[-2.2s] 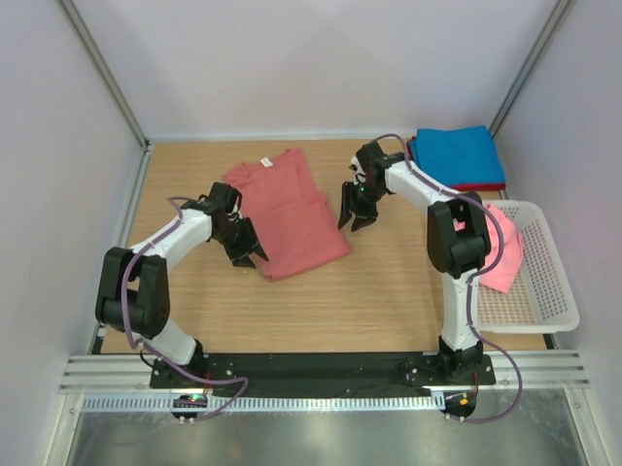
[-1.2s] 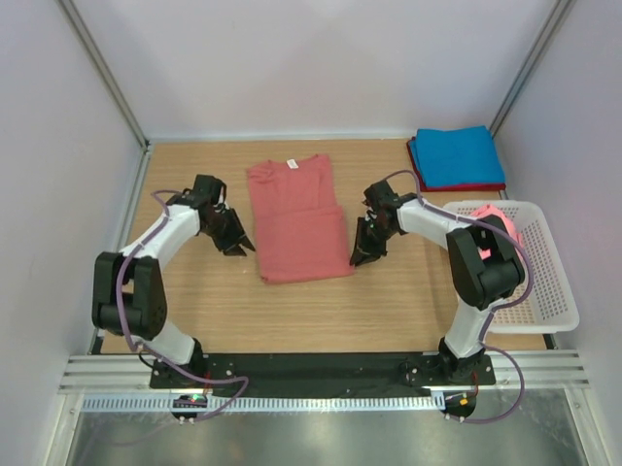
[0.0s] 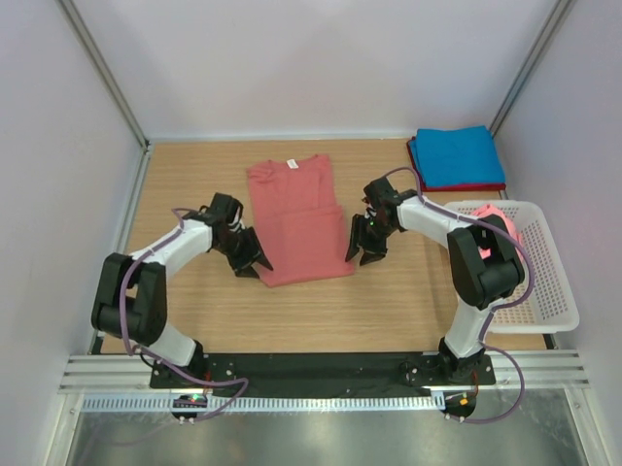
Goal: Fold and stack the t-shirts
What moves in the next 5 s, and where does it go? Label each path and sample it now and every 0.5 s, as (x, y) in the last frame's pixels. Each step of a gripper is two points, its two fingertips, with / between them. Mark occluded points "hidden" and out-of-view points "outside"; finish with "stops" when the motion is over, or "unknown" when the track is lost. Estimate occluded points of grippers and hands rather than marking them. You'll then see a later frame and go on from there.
salmon red t-shirt: (298, 220) (298, 220) (298, 220) (298, 226) (298, 226) (296, 214) (295, 203) (293, 194) (289, 191) stops
robot's left gripper: (260, 275)/(272, 268) (259, 290)/(270, 282) (266, 284)/(266, 284) (263, 283)/(263, 283) (258, 281)/(258, 281) (253, 225)/(253, 225) (256, 171)/(256, 171) (257, 162)/(257, 162) (244, 152)/(246, 146) (253, 149)/(257, 146) (266, 165)/(268, 162)
robot's right gripper: (347, 260)/(360, 263) (349, 272)/(357, 274) (351, 272)/(351, 272) (353, 275)/(353, 275) (356, 270)/(356, 270) (345, 221)/(345, 221) (339, 172)/(339, 172) (329, 161)/(329, 161) (331, 156)/(340, 161) (334, 181)/(337, 183) (328, 187)/(332, 189)

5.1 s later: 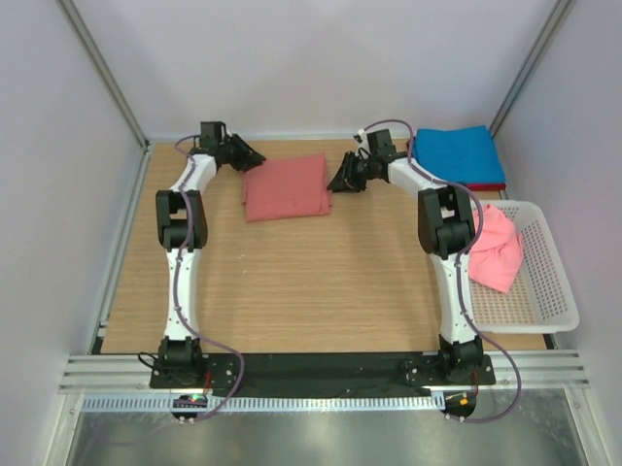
robot's left gripper: (263, 162)/(265, 158) (251, 153)/(255, 147) (248, 206)/(254, 202) (252, 212)/(253, 212) (251, 215)/(251, 215) (245, 210)/(251, 205) (261, 170)/(265, 165) stops
robot's right gripper: (328, 189)/(333, 191) (323, 197)/(330, 199) (326, 211)/(332, 212) (324, 205)/(326, 206) (332, 223)/(332, 223) (331, 212)/(336, 215) (330, 195)/(333, 196) (330, 202)/(333, 203) stops

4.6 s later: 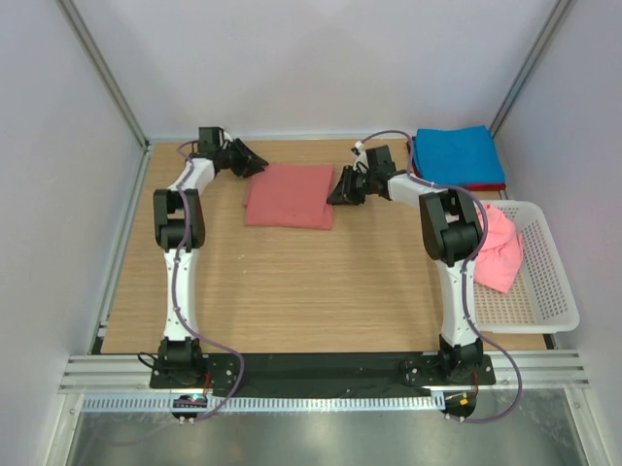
robot's left gripper: (265, 168)/(268, 163) (265, 168)/(268, 164) (265, 168)/(268, 163) (265, 168)/(268, 164) (264, 169)/(266, 165) (259, 170)/(261, 166) (240, 167)/(246, 161) (249, 233)/(258, 227) (242, 235)/(253, 230) (246, 229)/(254, 225) (247, 226)/(247, 226)
robot's right gripper: (328, 202)/(331, 203) (331, 203)/(332, 204) (328, 201)/(331, 202) (325, 201)/(328, 202) (328, 204)/(328, 204) (335, 205)/(335, 205) (321, 193)/(323, 193) (330, 219)/(338, 221) (329, 222)/(336, 223) (327, 221)/(334, 221) (336, 228)/(336, 228)

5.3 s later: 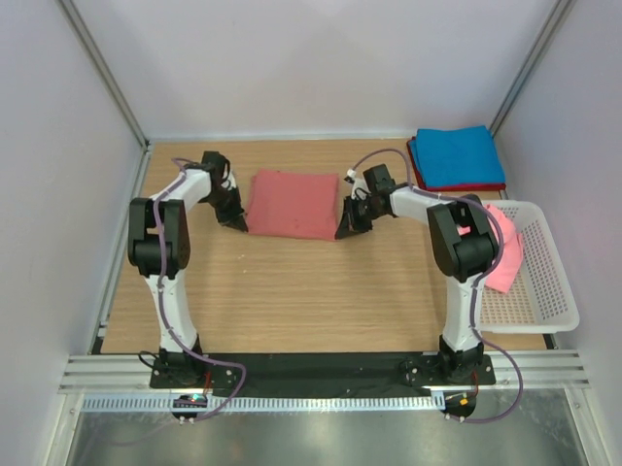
salmon red t-shirt: (294, 205) (295, 209) (296, 208) (297, 207) (297, 207) (297, 207) (297, 207) (297, 207) (297, 207) (299, 207) (319, 204)
robot's left gripper: (246, 230)/(246, 230) (238, 217)/(246, 213) (266, 205)/(272, 201) (261, 180)/(267, 175) (254, 195)/(261, 190) (244, 211)/(252, 205) (274, 206)/(280, 201) (267, 210)/(274, 205) (262, 200)/(269, 194) (232, 221)/(242, 215) (228, 227)/(238, 221)
robot's right gripper: (338, 237)/(338, 237) (337, 232)/(337, 232) (327, 215)/(327, 216) (334, 186)/(337, 189) (336, 174)/(340, 177) (343, 163)/(357, 174) (334, 177)/(348, 184) (332, 181)/(344, 185) (329, 184)/(340, 187) (329, 189)/(331, 189) (354, 182)/(354, 182)

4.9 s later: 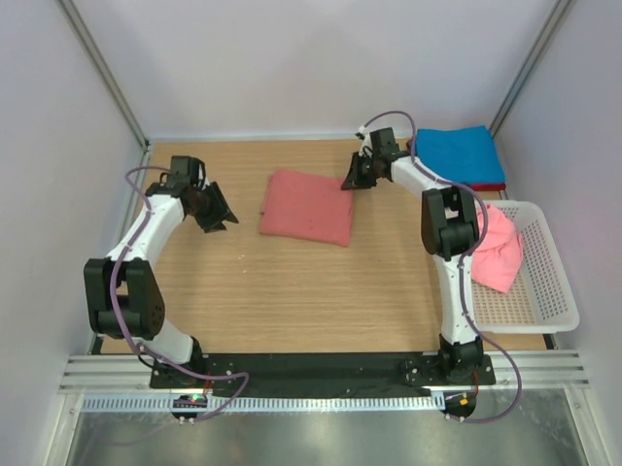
salmon red t-shirt: (307, 208) (371, 188) (424, 166) (443, 154) (445, 147) (448, 144) (455, 137) (454, 143) stops
robot's left gripper: (227, 227)/(237, 221) (238, 225)/(247, 219) (251, 224)/(259, 219) (253, 210)/(261, 204) (259, 212)/(267, 207) (261, 207)/(269, 202) (264, 207)/(272, 202) (264, 209)/(272, 204) (267, 202)/(276, 196) (263, 211)/(272, 205) (258, 205)/(267, 199)
robot's right gripper: (345, 188)/(345, 188) (396, 154)/(396, 154) (441, 127)/(441, 127) (470, 118)/(470, 118) (475, 114)/(475, 114) (477, 108)/(477, 108) (492, 104)/(492, 104) (478, 114)/(500, 118) (456, 104)/(461, 105) (426, 159)/(427, 159) (408, 160)/(412, 162)

